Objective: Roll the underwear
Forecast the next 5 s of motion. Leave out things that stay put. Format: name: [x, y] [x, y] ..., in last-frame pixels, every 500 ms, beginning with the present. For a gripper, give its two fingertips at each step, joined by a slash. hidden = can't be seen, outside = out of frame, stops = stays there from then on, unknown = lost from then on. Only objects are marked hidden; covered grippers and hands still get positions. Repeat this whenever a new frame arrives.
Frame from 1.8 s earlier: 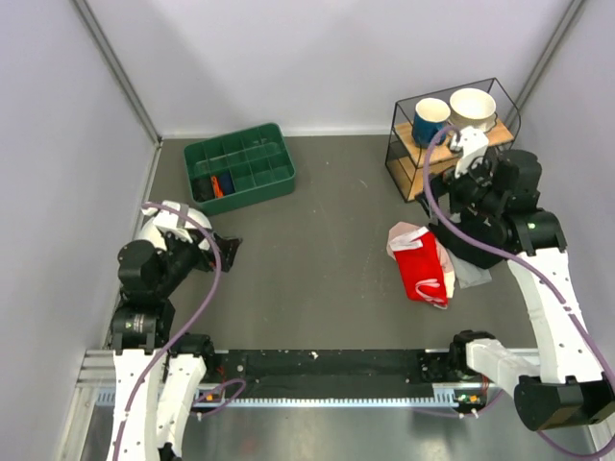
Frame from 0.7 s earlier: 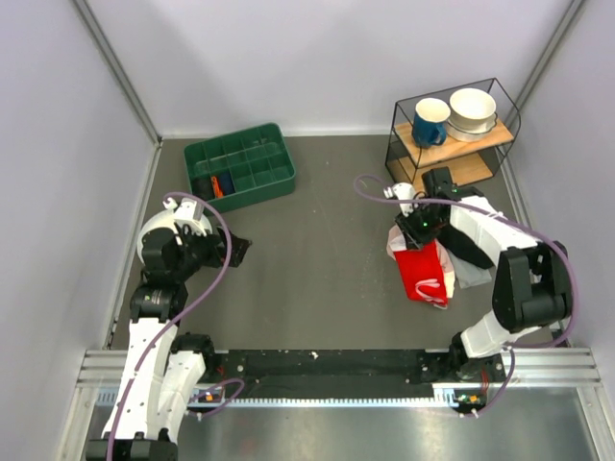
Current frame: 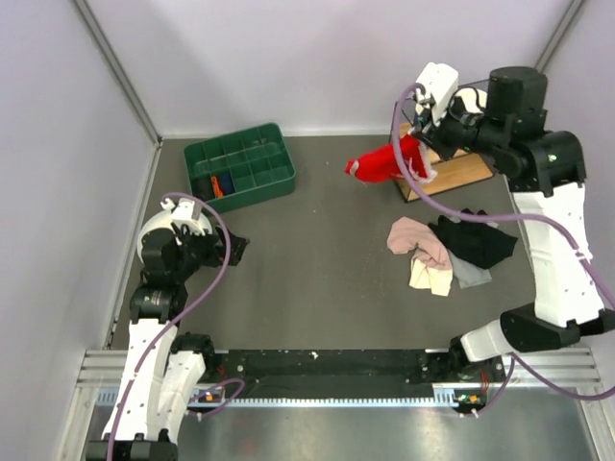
red underwear with white trim: [389, 160] [369, 214] [321, 259] [313, 265] [313, 265] [315, 272] [316, 279] [309, 281] [307, 281] [308, 286] [308, 287]
robot's left gripper: [219, 236]/[247, 238] [216, 236]/[245, 238] [213, 237]/[243, 238] [220, 237]/[247, 240] [222, 238]/[249, 240] [221, 238]/[248, 240] [209, 237]/[238, 238] [198, 236]/[229, 235] [205, 237]/[235, 237] [204, 238]/[234, 237] [231, 242]/[255, 243]
robot's right gripper: [411, 132]/[411, 132] [366, 158]/[366, 158] [285, 216]/[287, 212] [309, 248]/[313, 229] [323, 252]/[332, 240] [320, 247]/[323, 243] [292, 278]/[293, 276] [284, 294]/[284, 284] [308, 275]/[311, 265] [287, 327]/[285, 314] [326, 269]/[330, 254]

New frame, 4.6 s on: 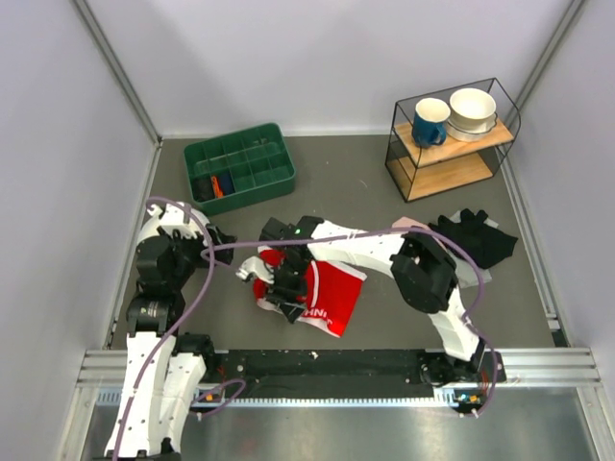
red underwear with white trim: [308, 287] [308, 287] [308, 287] [310, 285] [316, 271] [322, 257] [321, 258] [318, 261] [321, 281] stops
robot's left gripper: [204, 236]/[235, 236] [245, 248]/[268, 252] [268, 251]/[292, 259] [271, 260]/[271, 260] [265, 232]/[265, 232] [235, 213]/[262, 212] [234, 232]/[262, 233] [220, 235]/[250, 239] [223, 236]/[253, 241] [239, 251]/[265, 253] [215, 243]/[244, 241]
robot's right gripper: [290, 321]/[289, 306] [341, 273]/[347, 259] [351, 276]/[358, 265] [354, 275]/[354, 274] [380, 250]/[380, 250] [383, 246]/[391, 238] [366, 302]/[356, 274] [364, 304]/[359, 295] [342, 331]/[341, 329] [328, 259]/[323, 242] [298, 233]/[290, 215]

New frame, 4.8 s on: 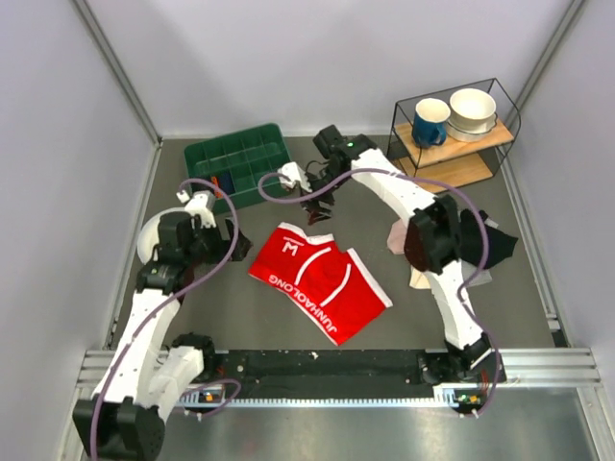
robot's left gripper: [223, 244]/[251, 242] [220, 256]/[246, 249] [233, 274]/[253, 261] [250, 270]/[262, 263] [255, 268]/[255, 268] [259, 236]/[259, 236] [283, 254]/[283, 254] [296, 288]/[296, 288] [305, 304]/[305, 304] [303, 309]/[307, 309] [296, 293]/[305, 295]
robot's right gripper: [307, 224]/[301, 206] [285, 236]/[279, 220] [284, 232]/[281, 218] [283, 231]/[282, 224] [282, 229]/[282, 229] [298, 195]/[298, 195] [326, 233]/[326, 233] [345, 267]/[345, 267] [354, 283]/[354, 283] [361, 292]/[361, 289] [352, 277]/[352, 276]

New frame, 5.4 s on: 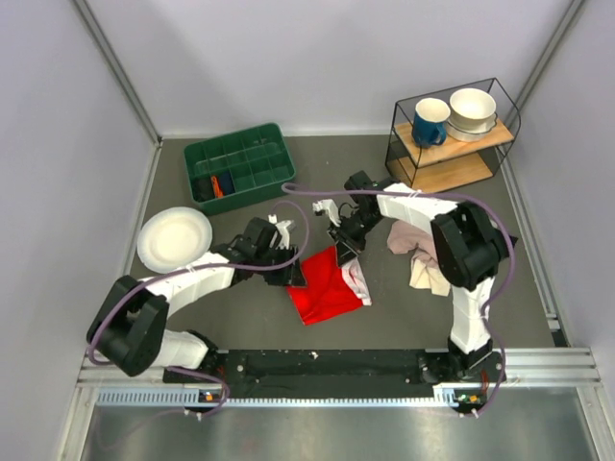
robot's left gripper: [297, 284]/[306, 284] [288, 278]/[296, 278] [277, 254]/[289, 255] [274, 272]/[285, 272] [283, 269]/[294, 269] [284, 252]/[298, 254] [262, 243]/[285, 255] [274, 247]/[292, 267] [283, 257]/[300, 275] [296, 276]/[310, 284] [304, 285]/[313, 288]
robot's right gripper: [338, 265]/[338, 264] [345, 265]/[347, 262] [335, 278]/[334, 272] [340, 309]/[339, 308] [343, 304]/[341, 297] [363, 296]/[358, 282] [358, 314]/[349, 300] [355, 307]/[354, 306] [357, 299]/[357, 299] [348, 284]/[348, 284] [343, 272]/[343, 272]

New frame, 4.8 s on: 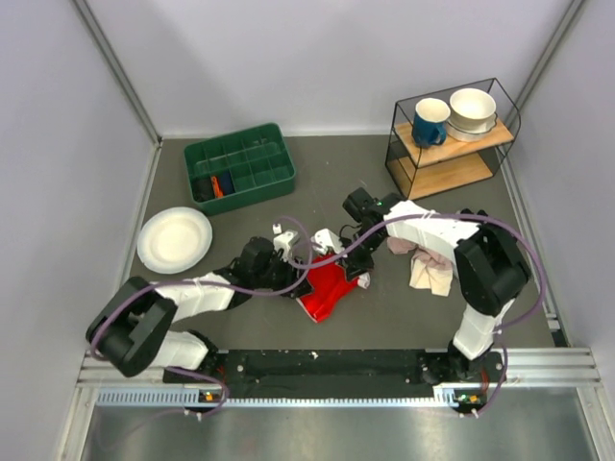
red underwear with white trim: [330, 284] [327, 277] [328, 273] [328, 273] [328, 273] [326, 268] [323, 264] stops
robot's left gripper: [304, 286]/[314, 289] [287, 271]/[303, 274] [291, 271]/[308, 281] [306, 272]/[325, 291] [305, 280]/[320, 293] [303, 279]/[303, 279] [291, 272]/[291, 272] stops
robot's right gripper: [346, 279]/[346, 279] [337, 267]/[337, 267] [333, 262]/[333, 262] [332, 261]/[332, 261] [332, 261]/[332, 261] [331, 257]/[331, 257] [325, 249]/[325, 249] [333, 247]/[334, 243] [345, 233]/[347, 224] [333, 233]/[333, 232] [341, 253]/[341, 253]

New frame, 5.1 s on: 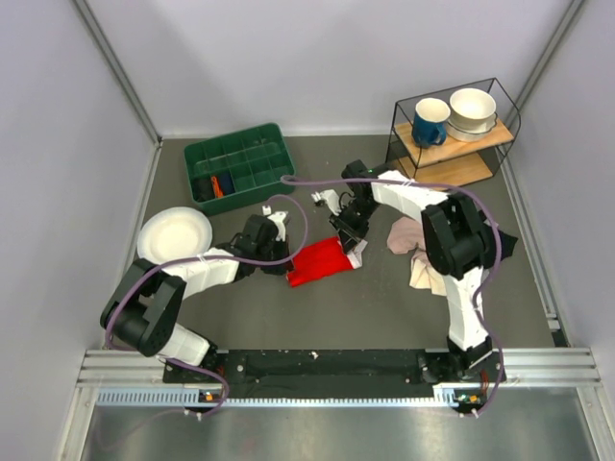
red underwear with white trim: [325, 260] [324, 260] [323, 260] [322, 259] [322, 259] [315, 261] [295, 269] [294, 267] [292, 265] [292, 263] [291, 256]
robot's left gripper: [292, 268]/[292, 268] [286, 267]/[294, 268] [277, 251]/[298, 255] [309, 231]/[325, 243] [323, 244]/[332, 253] [313, 255]/[313, 255] [289, 261]/[289, 261] [277, 255]/[285, 245] [214, 225]/[241, 216] [206, 234]/[238, 230] [208, 236]/[240, 233]
robot's right gripper: [345, 253]/[345, 253] [346, 254]/[347, 253] [343, 241]/[345, 235] [363, 247]/[364, 238] [363, 248]/[363, 238] [363, 250]/[363, 239] [358, 272]/[355, 260] [331, 303]/[323, 285] [302, 310]/[294, 292] [299, 308]/[293, 291] [294, 295]/[293, 293]

